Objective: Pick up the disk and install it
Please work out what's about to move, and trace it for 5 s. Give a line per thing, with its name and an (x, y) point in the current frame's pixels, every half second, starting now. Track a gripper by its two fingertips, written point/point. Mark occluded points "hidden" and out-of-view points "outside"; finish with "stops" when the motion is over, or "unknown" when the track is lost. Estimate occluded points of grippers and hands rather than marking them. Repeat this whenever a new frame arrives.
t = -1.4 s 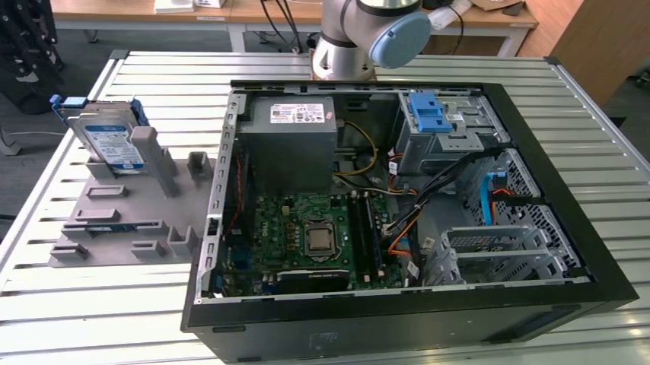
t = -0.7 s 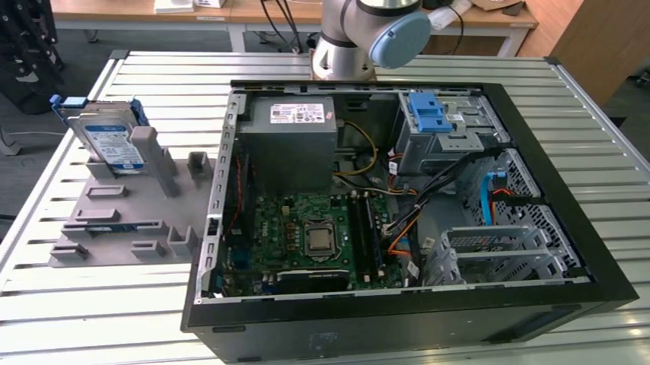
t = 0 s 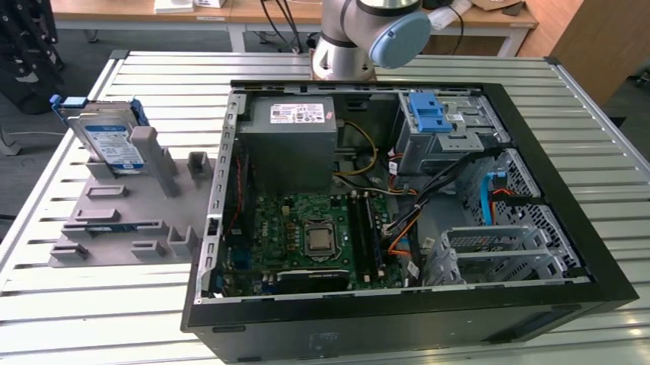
gripper: (56, 83)/(47, 93) (59, 80)/(45, 96) (65, 80)/(46, 101) (70, 84)/(52, 104) (72, 86)/(54, 107) stops

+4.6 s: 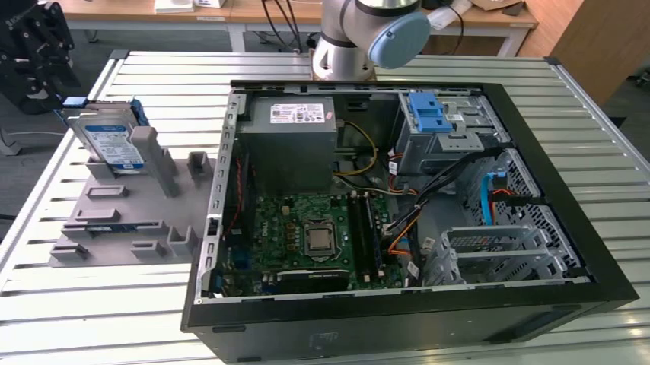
gripper: (72, 87)/(56, 108) (73, 89)/(57, 110) (75, 91)/(59, 112) (77, 93)/(62, 114) (80, 96)/(65, 117) (83, 100)/(68, 121) stops

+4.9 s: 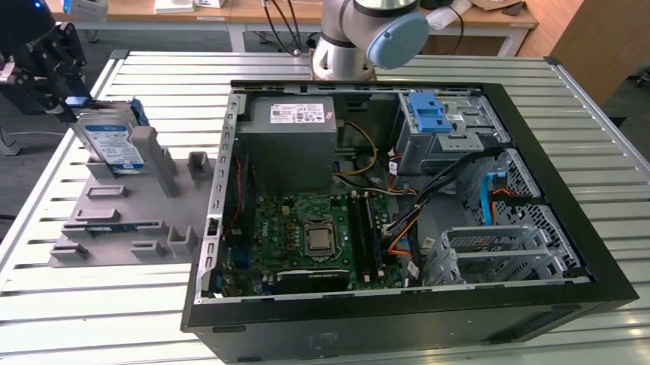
gripper: (84, 100)/(69, 121) (84, 101)/(70, 121) (84, 101)/(70, 121) (83, 101)/(71, 122) (84, 102)/(71, 123) (86, 105)/(74, 126) (88, 109)/(76, 130) (89, 112)/(78, 131) (89, 114)/(79, 131) stops

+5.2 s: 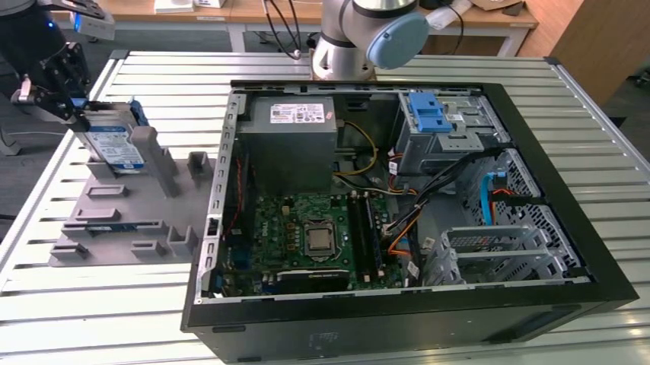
gripper: (88, 117)/(81, 130) (88, 118)/(81, 130) (88, 117)/(81, 129) (87, 115)/(79, 128) (86, 114)/(78, 126) (85, 113)/(78, 126) (85, 112)/(78, 125) (85, 112)/(77, 125) (83, 110)/(76, 123) stops

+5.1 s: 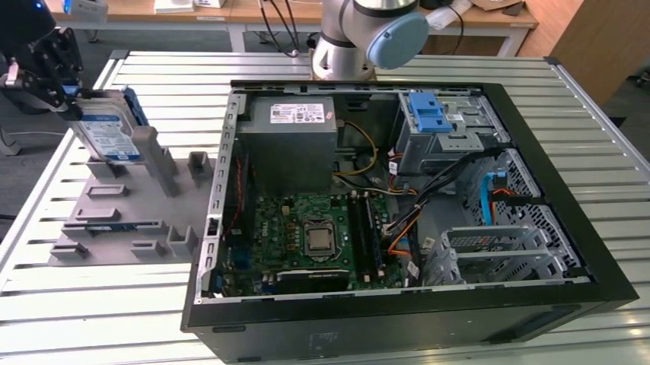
gripper: (81, 106)/(74, 119) (81, 106)/(73, 118) (80, 105)/(72, 117) (80, 104)/(72, 116) (79, 103)/(71, 115) (78, 102)/(70, 114) (77, 99)/(69, 112) (75, 97)/(67, 110) stops

